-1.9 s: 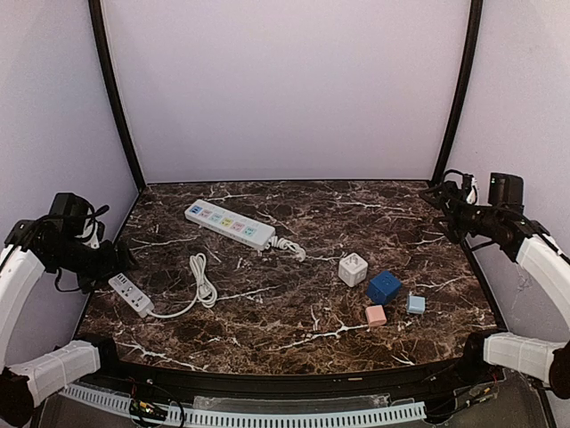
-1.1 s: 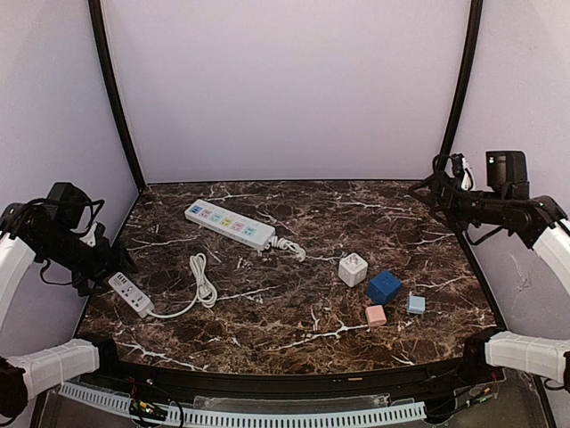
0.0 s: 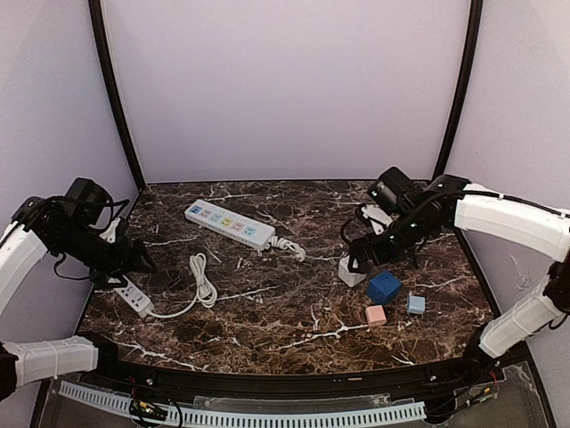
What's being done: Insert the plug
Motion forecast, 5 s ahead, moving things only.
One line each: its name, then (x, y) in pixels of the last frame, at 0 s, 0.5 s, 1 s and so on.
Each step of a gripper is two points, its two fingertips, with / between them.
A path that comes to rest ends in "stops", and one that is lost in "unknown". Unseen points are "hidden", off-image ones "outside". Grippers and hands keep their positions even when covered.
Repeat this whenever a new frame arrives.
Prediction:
white cube plug adapter: (353, 269) (353, 269) (353, 269) (353, 269) (352, 269) (349, 263) (342, 248) (332, 246) (319, 250) (314, 254) (309, 255)
robot's left gripper: (128, 283)/(157, 270) (135, 259)/(162, 243) (139, 245)/(165, 230) (145, 240)/(170, 225) (147, 235)/(171, 220) (147, 235)/(171, 220) (159, 232)/(185, 222) (219, 223)/(232, 221) (284, 235)/(287, 231) (301, 240)/(302, 236) (307, 249)/(308, 246)
robot's right gripper: (351, 268)/(384, 259) (343, 278)/(373, 260) (342, 281)/(370, 262) (349, 276)/(375, 258) (344, 276)/(364, 260) (347, 278)/(360, 266) (341, 252)/(355, 242) (336, 257)/(342, 248) (327, 258)/(325, 253) (322, 262)/(318, 259) (319, 261)/(315, 258)

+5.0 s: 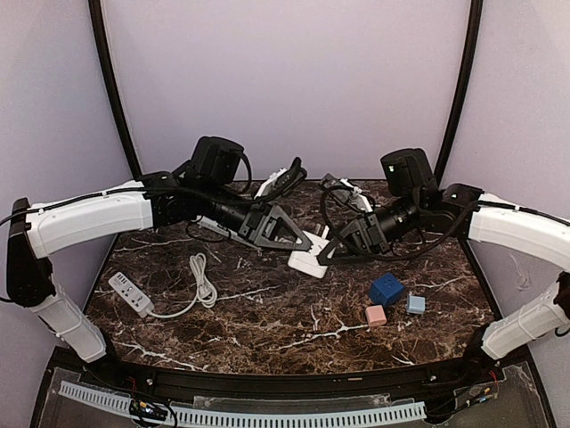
white cube plug adapter: (309, 255) (313, 253) (312, 228) (304, 199) (290, 177) (275, 161) (268, 144) (275, 132) (279, 135) stops
robot's left gripper: (307, 249)/(309, 247) (310, 251)/(311, 249) (308, 227)/(310, 224) (295, 199)/(302, 191) (281, 180)/(289, 167) (265, 170)/(270, 151) (259, 155)/(258, 132) (270, 144)/(266, 120) (276, 148)/(271, 123) stops
robot's right gripper: (319, 261)/(315, 258) (321, 263)/(317, 261) (323, 248)/(321, 239) (339, 211)/(349, 197) (337, 182)/(358, 168) (322, 172)/(350, 151) (304, 150)/(336, 140) (289, 164)/(320, 143) (273, 149)/(306, 128) (274, 146)/(299, 129) (270, 144)/(293, 130)

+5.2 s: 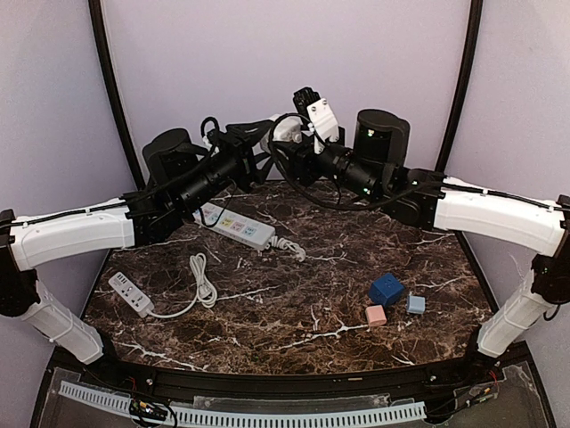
white cube plug adapter: (281, 135) (302, 143) (350, 175) (372, 197) (372, 208) (361, 212) (354, 212) (356, 213) (364, 218) (372, 221) (376, 225)
large power strip with coloured sockets: (230, 225) (230, 225) (230, 225) (230, 225) (230, 225) (230, 225) (226, 228) (217, 238) (214, 244) stops
robot's left gripper: (276, 149)/(272, 124) (247, 164)/(249, 125) (183, 173)/(214, 159) (218, 202)/(245, 206) (239, 208)/(262, 210) (233, 208)/(254, 208) (226, 209)/(247, 209) (207, 226)/(231, 228) (204, 247)/(230, 248) (200, 228)/(227, 226) (189, 227)/(212, 226)
robot's right gripper: (270, 144)/(293, 131) (291, 155)/(313, 141) (349, 177)/(371, 167) (372, 200)/(393, 192) (364, 212)/(385, 203) (351, 217)/(373, 208) (346, 214)/(367, 206) (348, 214)/(369, 205) (360, 223)/(380, 213) (367, 223)/(387, 214) (371, 228)/(391, 221)

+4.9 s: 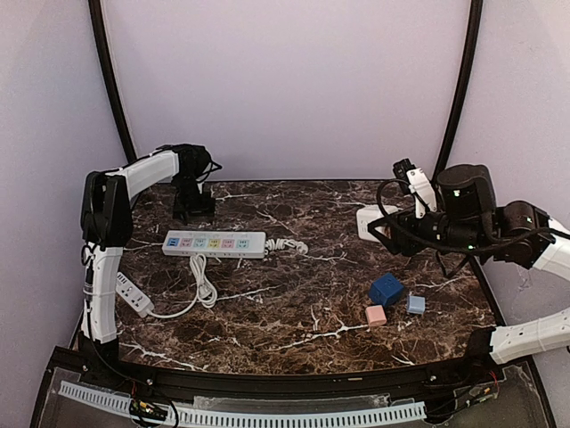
white cube plug adapter: (377, 223) (374, 231) (373, 233) (355, 260) (320, 278) (292, 274) (285, 273) (290, 277) (295, 281) (300, 284) (301, 280)
large power strip with coloured sockets: (214, 244) (214, 244) (219, 265) (228, 280) (228, 288) (228, 288) (228, 288) (234, 289) (245, 290) (256, 291) (257, 291)
robot's left gripper: (188, 224)/(212, 223) (188, 231)/(211, 231) (193, 253)/(217, 253) (215, 266)/(240, 267) (210, 262)/(239, 262) (169, 253)/(203, 252) (158, 281)/(190, 279) (177, 285)/(203, 281) (195, 283)/(220, 281) (202, 283)/(229, 281) (203, 283)/(228, 281)
robot's right gripper: (371, 225)/(390, 218) (367, 233)/(387, 226) (368, 237)/(387, 226) (357, 266)/(371, 250) (319, 287)/(328, 268) (288, 282)/(295, 263) (280, 284)/(287, 265) (292, 289)/(299, 269) (298, 294)/(302, 274) (297, 297)/(302, 277) (297, 291)/(302, 272)

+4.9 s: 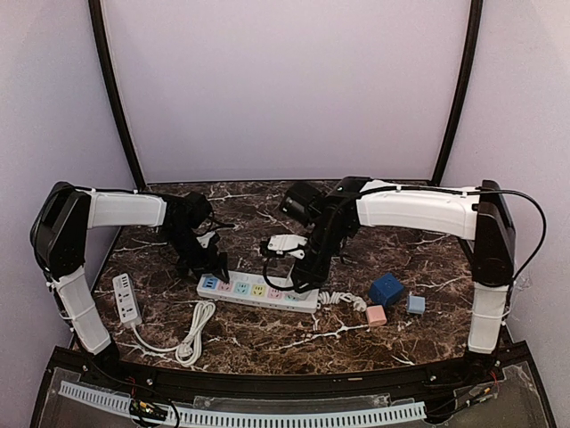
white cube plug adapter: (301, 279) (299, 284) (298, 285) (298, 285) (298, 286) (297, 287) stops
robot's right gripper: (298, 290)/(303, 272) (295, 291)/(301, 273) (295, 292)/(301, 274) (295, 293)/(301, 275) (296, 293)/(302, 274) (297, 294)/(302, 275) (296, 295)/(301, 276) (292, 296)/(297, 277) stops

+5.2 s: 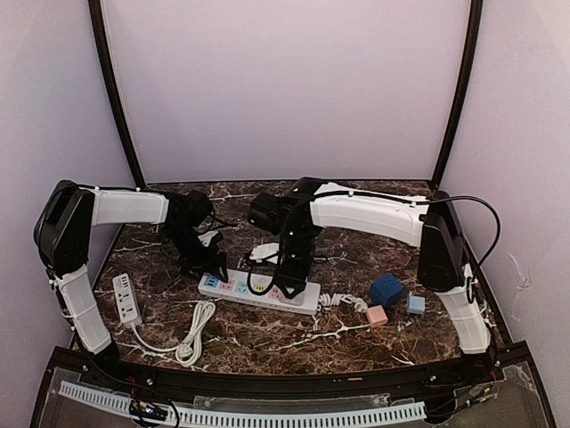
white cube plug adapter: (293, 288) (293, 289) (293, 289) (296, 289) (300, 289) (300, 289) (300, 289) (300, 289) (300, 285) (296, 271) (291, 257)
robot's left gripper: (206, 282)/(228, 282) (206, 281)/(227, 281) (205, 281)/(227, 281) (208, 282)/(229, 281) (208, 283)/(231, 281) (205, 284)/(228, 282) (204, 251)/(228, 251) (227, 265)/(247, 261) (228, 276)/(248, 271) (224, 284)/(243, 278) (225, 289)/(245, 280)
robot's right gripper: (288, 298)/(295, 280) (289, 302)/(295, 284) (288, 301)/(294, 283) (278, 303)/(290, 271) (281, 273)/(302, 239) (326, 305)/(351, 280) (331, 316)/(347, 302) (321, 326)/(329, 321) (317, 317)/(324, 314) (313, 288)/(321, 285) (309, 271)/(316, 269)

